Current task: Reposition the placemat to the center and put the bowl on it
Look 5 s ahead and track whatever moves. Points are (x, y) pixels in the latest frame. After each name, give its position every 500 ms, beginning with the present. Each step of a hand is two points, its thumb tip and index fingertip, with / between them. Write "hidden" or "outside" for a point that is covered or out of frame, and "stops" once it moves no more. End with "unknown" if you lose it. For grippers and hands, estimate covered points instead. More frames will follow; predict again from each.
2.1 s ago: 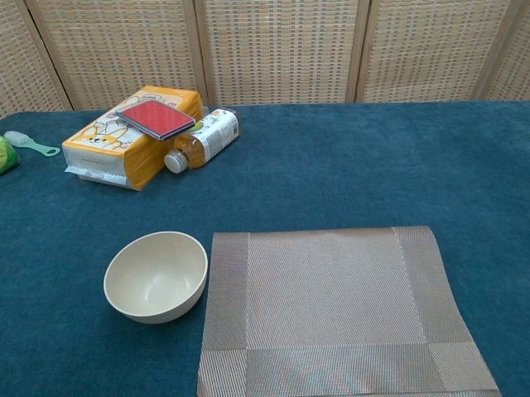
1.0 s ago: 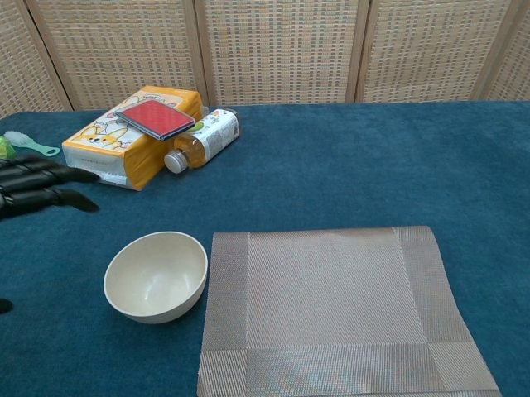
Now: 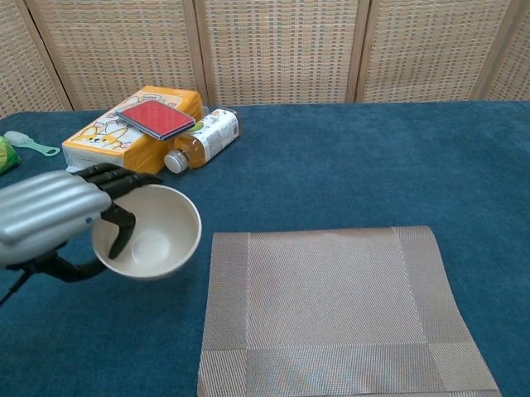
cream bowl: (147, 232) (49, 197) (31, 208) (26, 213) stops
left robot hand: (104, 264)/(112, 256) (21, 227)/(20, 218) outside outside (101, 360)/(144, 310) (156, 386)/(191, 351) (187, 389)/(219, 358) (196, 391)/(225, 363) (197, 395)/(226, 369) (212, 390)/(236, 366) (222, 382)/(237, 371)

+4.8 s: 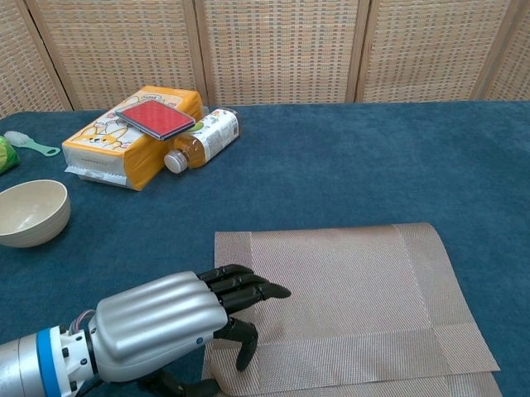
taupe woven placemat: (340, 312) (343, 310) (344, 309) (339, 296) (336, 263) (322, 251) (313, 261) stops
left robot hand: (219, 385)/(240, 369) (227, 376)/(233, 374) (234, 361)/(238, 359) (254, 213)/(257, 208) (242, 112)/(244, 106) (209, 105)/(213, 72) (142, 90)/(138, 27) outside outside outside outside
right robot hand: outside outside outside outside outside outside outside outside (513, 340)/(409, 252) (486, 363)/(375, 279) (469, 366)/(360, 288)

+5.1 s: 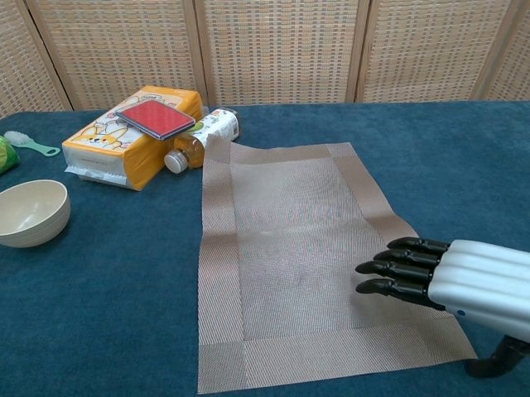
taupe woven placemat: (313, 265) (299, 251) (304, 252) (313, 257) (367, 258) (409, 236) (403, 219) (403, 224) stops
left robot hand: outside outside outside outside outside outside outside outside (96, 210)/(160, 115) (186, 237)/(259, 170) (227, 250)/(301, 193)
right robot hand: (466, 366)/(358, 289) (424, 314)/(347, 257) (438, 308)/(392, 284) (451, 300)/(437, 299) (500, 257)/(498, 255) (528, 190)/(522, 181) (521, 145)/(472, 111) (528, 128)/(485, 60) outside outside outside

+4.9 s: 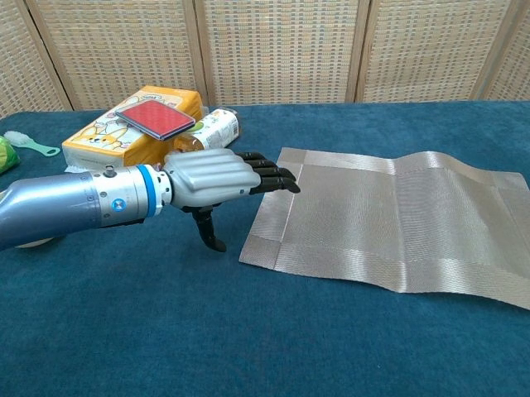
taupe woven placemat: (403, 224) (408, 224) (413, 223) (417, 222) (406, 226) (371, 241) (332, 261) (298, 279) (280, 287) (268, 292) (259, 296)
left robot hand: (224, 249)/(298, 191) (247, 258)/(318, 206) (263, 251)/(320, 218) (284, 236)/(304, 227) (277, 223)/(284, 220) (232, 235)/(239, 234) (174, 276)/(180, 277) (126, 309)/(134, 311) (101, 322)/(110, 323) (70, 341)/(133, 292) (34, 316)/(134, 221)

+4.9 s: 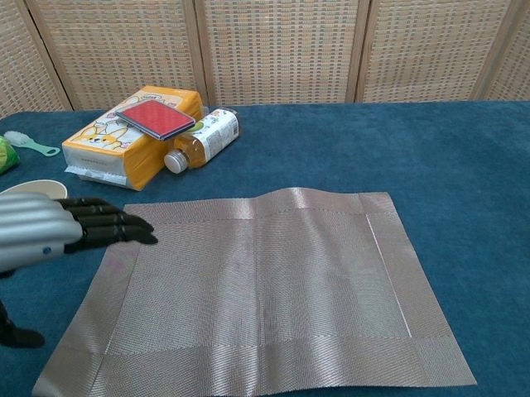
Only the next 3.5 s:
cream bowl: (26, 213) (26, 213) (26, 213) (42, 193) (86, 188) (219, 237) (239, 253) (234, 261)
left robot hand: (42, 341)/(157, 241) (0, 215)/(43, 141) (0, 236)/(6, 209) (14, 221)/(16, 203) (55, 220)/(55, 210) (180, 264)/(182, 257) (192, 274)/(208, 250) (161, 264)/(229, 167)

